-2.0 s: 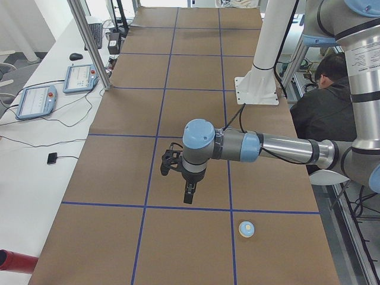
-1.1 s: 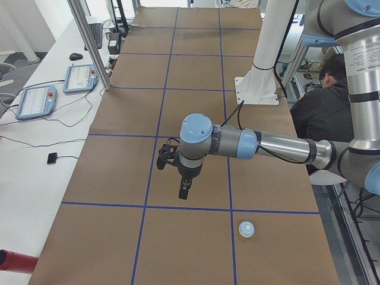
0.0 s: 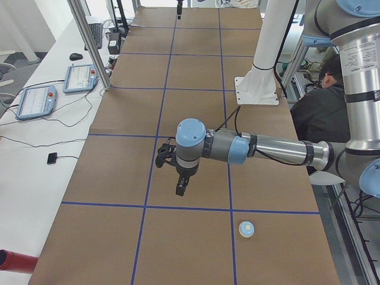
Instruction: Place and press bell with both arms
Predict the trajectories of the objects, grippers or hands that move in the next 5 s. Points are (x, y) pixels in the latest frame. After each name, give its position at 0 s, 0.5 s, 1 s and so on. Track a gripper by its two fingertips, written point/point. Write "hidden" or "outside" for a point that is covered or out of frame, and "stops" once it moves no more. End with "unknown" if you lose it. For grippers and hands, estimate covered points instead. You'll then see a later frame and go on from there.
robot's left gripper: (182, 193)/(188, 174) (210, 211)/(216, 191) (239, 228)/(242, 208) (249, 239)/(252, 218) (243, 239)/(246, 219) (238, 235)/(241, 215) (240, 237)/(243, 217) (241, 237)/(244, 218) (243, 238)/(247, 219) (246, 240)/(249, 221) (247, 238)/(250, 223)

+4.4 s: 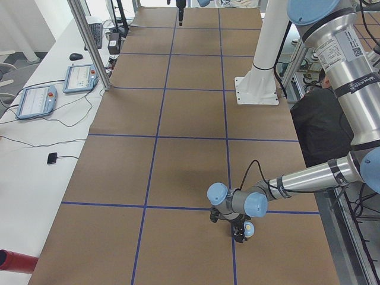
light blue call bell: (246, 229) (247, 226) (247, 223) (233, 205) (209, 175) (193, 144) (185, 110) (180, 89) stops
robot's left gripper: (245, 240)/(249, 221) (247, 239)/(250, 223) (247, 236)/(251, 222) (239, 213)/(243, 200) (209, 183)/(213, 171) (185, 152)/(188, 141) (180, 114)/(182, 105) (183, 93)/(183, 86) (180, 90)/(180, 84) (182, 91)/(182, 85) (181, 90)/(181, 82)
robot's right gripper: (180, 27)/(181, 21) (180, 27)/(181, 21) (180, 27)/(181, 21) (180, 26)/(181, 21) (180, 26)/(181, 20) (180, 26)/(181, 20) (180, 25)/(181, 19) (179, 25)/(178, 19) (175, 26)/(174, 20) stops

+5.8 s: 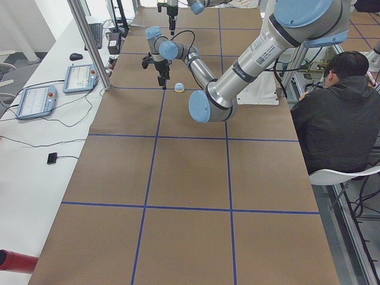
robot's left gripper: (165, 90)/(169, 81) (163, 116)/(169, 105) (154, 153)/(164, 140) (169, 202)/(178, 183) (175, 210)/(183, 190) (176, 208)/(184, 188) stops
robot's right gripper: (172, 36)/(170, 31) (174, 51)/(173, 45) (175, 65)/(175, 58) (177, 77)/(177, 69) (181, 82)/(181, 79) (180, 83)/(180, 83) (179, 83)/(179, 83) (179, 84)/(179, 84) (179, 84)/(179, 84) (178, 85)/(178, 85) (176, 82)/(176, 82)

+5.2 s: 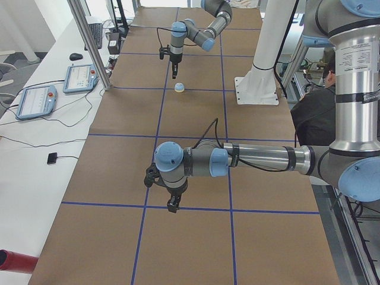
robot's left gripper: (177, 208)/(184, 187) (175, 208)/(181, 187) (177, 207)/(182, 186) (181, 204)/(187, 183) (184, 207)/(190, 186) (187, 207)/(191, 185) (192, 207)/(196, 185) stops
robot's right gripper: (173, 79)/(173, 78) (163, 60)/(163, 54) (157, 32)/(156, 27) (165, 9)/(163, 4) (181, 6)/(179, 1) stops

